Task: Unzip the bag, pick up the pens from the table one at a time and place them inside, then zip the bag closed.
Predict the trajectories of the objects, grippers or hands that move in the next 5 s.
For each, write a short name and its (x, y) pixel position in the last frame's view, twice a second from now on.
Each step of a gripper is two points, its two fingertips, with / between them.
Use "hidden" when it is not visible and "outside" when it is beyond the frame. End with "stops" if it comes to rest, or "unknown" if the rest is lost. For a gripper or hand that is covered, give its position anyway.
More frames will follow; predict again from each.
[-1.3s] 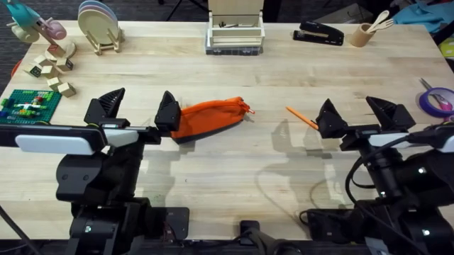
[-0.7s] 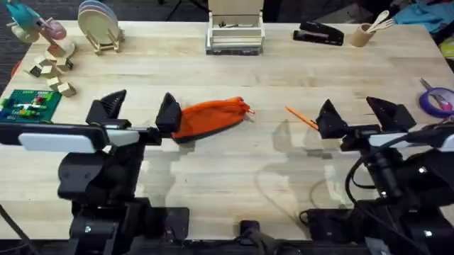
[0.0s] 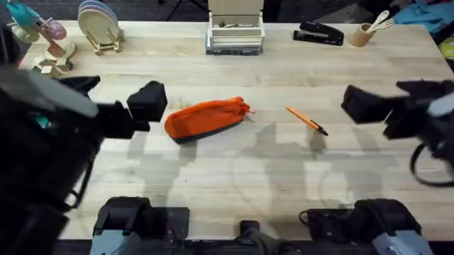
robot's left gripper: (99, 75)/(149, 78) (112, 54)/(161, 67) (129, 83)/(163, 117) (128, 91)/(157, 127) (138, 92)/(161, 123) (154, 93)/(172, 121) (169, 104)/(182, 128) (179, 118)/(179, 118) stops
robot's right gripper: (353, 82)/(400, 79) (357, 56)/(406, 54) (357, 57)/(404, 54) (356, 58)/(404, 55) (356, 57)/(404, 55) (356, 58)/(404, 55) (356, 58)/(404, 55) (355, 57)/(403, 55) (306, 69)/(333, 67) (277, 86)/(297, 80) (272, 93)/(291, 81)

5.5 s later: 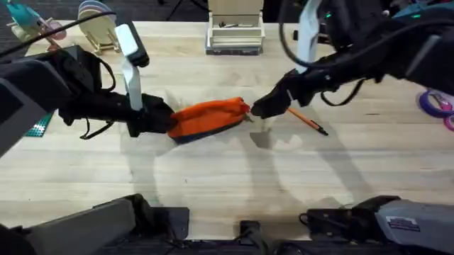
robot's right gripper: (250, 108)/(268, 93) (236, 120)/(251, 105) (242, 113)/(242, 112) (241, 110)/(241, 110) (237, 97)/(237, 97) (192, 105)/(193, 105) (180, 107)/(180, 107) (196, 92)/(225, 69) (216, 91)/(253, 83) (217, 90)/(254, 87) (212, 107)/(248, 104)

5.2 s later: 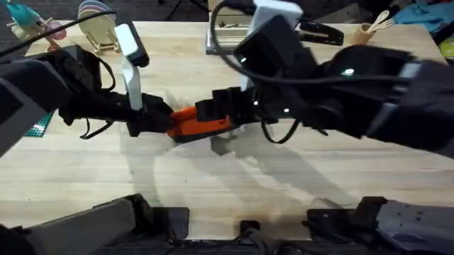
robot's left gripper: (178, 117)/(179, 117) (178, 117)/(178, 117) (178, 117)/(178, 117) (178, 117)/(178, 117) (178, 117)/(178, 117) (177, 118)/(177, 118) (177, 118)/(177, 118) (178, 118)/(178, 118) (178, 117)/(178, 117) (177, 117)/(178, 118) (172, 105)/(184, 130)
robot's right gripper: (209, 110)/(243, 107) (202, 110)/(233, 107) (223, 107)/(225, 107) (224, 105)/(224, 105) (220, 99)/(220, 99) (203, 100)/(203, 100) (182, 109)/(182, 109) (170, 116)/(170, 116) (202, 103)/(231, 86) (242, 71)/(275, 49) (244, 70)/(276, 48)

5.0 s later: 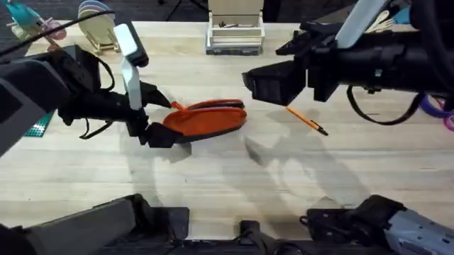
robot's left gripper: (172, 105)/(184, 130) (173, 108)/(185, 132) (168, 95)/(179, 122) (154, 84)/(167, 111) stops
robot's right gripper: (244, 70)/(276, 48) (240, 73)/(271, 48) (228, 72)/(253, 40) (221, 75)/(236, 35) (213, 62)/(226, 17) (219, 95)/(216, 47) (213, 88)/(213, 88) (209, 103)/(209, 103) (206, 106)/(206, 106) (204, 111)/(204, 111) (204, 128)/(201, 103)

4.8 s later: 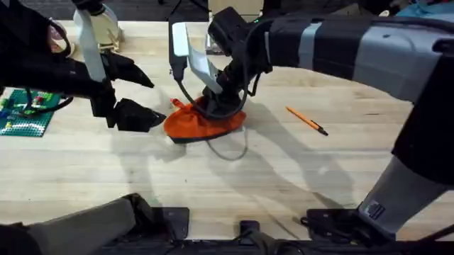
robot's right gripper: (203, 115)/(202, 114) (204, 130)/(201, 102) (212, 118)/(213, 87) (241, 91)/(252, 59) (281, 81)/(302, 41) (311, 98)/(338, 65) (311, 113)/(337, 90) (305, 115)/(330, 95) (296, 123)/(316, 107) (293, 125)/(312, 109) (291, 128)/(308, 107)

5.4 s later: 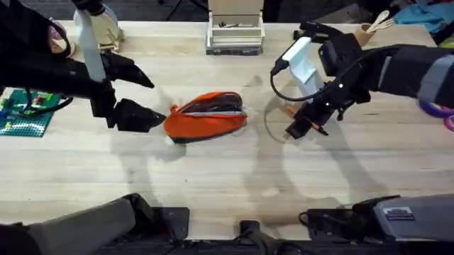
orange pen with black clip: (307, 121) (307, 121) (305, 124) (305, 127) (296, 105) (259, 103) (226, 109) (212, 112) (207, 116) stops
robot's right gripper: (292, 130)/(309, 109) (291, 129)/(306, 111) (296, 119)/(296, 119) (298, 123)/(298, 123) (283, 98)/(283, 97) (245, 101)/(245, 101) (217, 106)/(217, 106) (206, 113)/(206, 113) (209, 130)/(201, 97) (208, 131)/(204, 98) (204, 122)/(209, 89)

